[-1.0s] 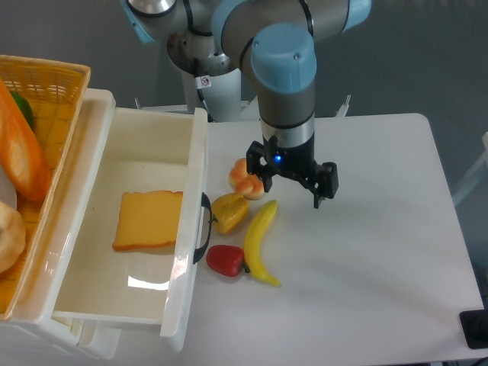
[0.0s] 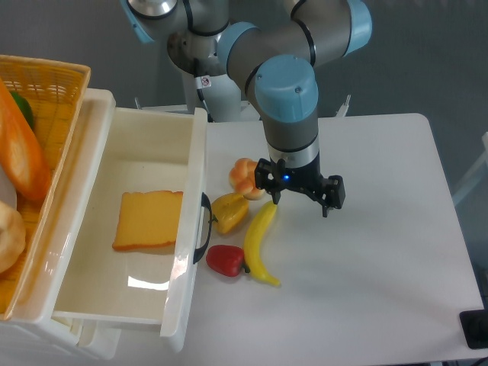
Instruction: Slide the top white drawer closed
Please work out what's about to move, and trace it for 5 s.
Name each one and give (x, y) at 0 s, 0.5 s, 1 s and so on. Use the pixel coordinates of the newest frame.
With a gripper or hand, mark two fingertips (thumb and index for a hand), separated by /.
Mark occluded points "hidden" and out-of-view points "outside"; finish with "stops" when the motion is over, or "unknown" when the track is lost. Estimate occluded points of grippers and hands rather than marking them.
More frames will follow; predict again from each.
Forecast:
white drawer with black handle: (137, 222) (137, 222) (137, 222) (137, 222) (137, 222) (137, 222) (136, 222) (128, 222) (120, 222) (100, 221) (81, 219)
slice of toast: (149, 220) (149, 220) (149, 220) (149, 220) (149, 220) (149, 220) (148, 220) (140, 220) (133, 220) (113, 219) (93, 217)
gripper: (324, 212)/(279, 201) (318, 216)/(274, 206) (312, 221)/(267, 217) (290, 234)/(247, 231) (278, 238)/(235, 234) (273, 239)/(230, 235) (269, 239)/(225, 234) (263, 240)/(219, 234) (253, 242)/(209, 235) (234, 245)/(190, 235) (212, 245)/(168, 233)

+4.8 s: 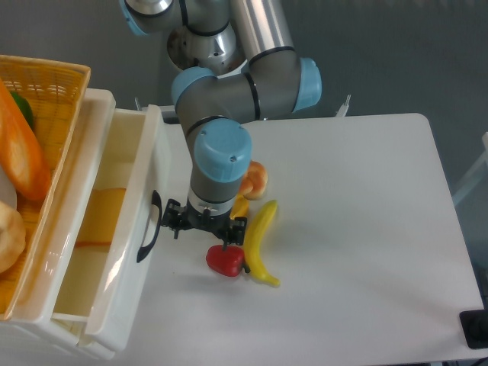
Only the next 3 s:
white drawer with black handle: (88, 220) (71, 218) (60, 217) (57, 216) stops
slice of toast: (101, 217) (82, 216) hidden hidden hidden hidden hidden
human hand: outside outside outside outside outside (108, 341)/(110, 317) (113, 296)/(112, 272)
gripper: (222, 246)/(178, 235) (205, 246)/(162, 233) (195, 245)/(151, 231) (191, 244)/(148, 229) (222, 252)/(176, 240) (312, 236)/(268, 218) (392, 180)/(348, 159)

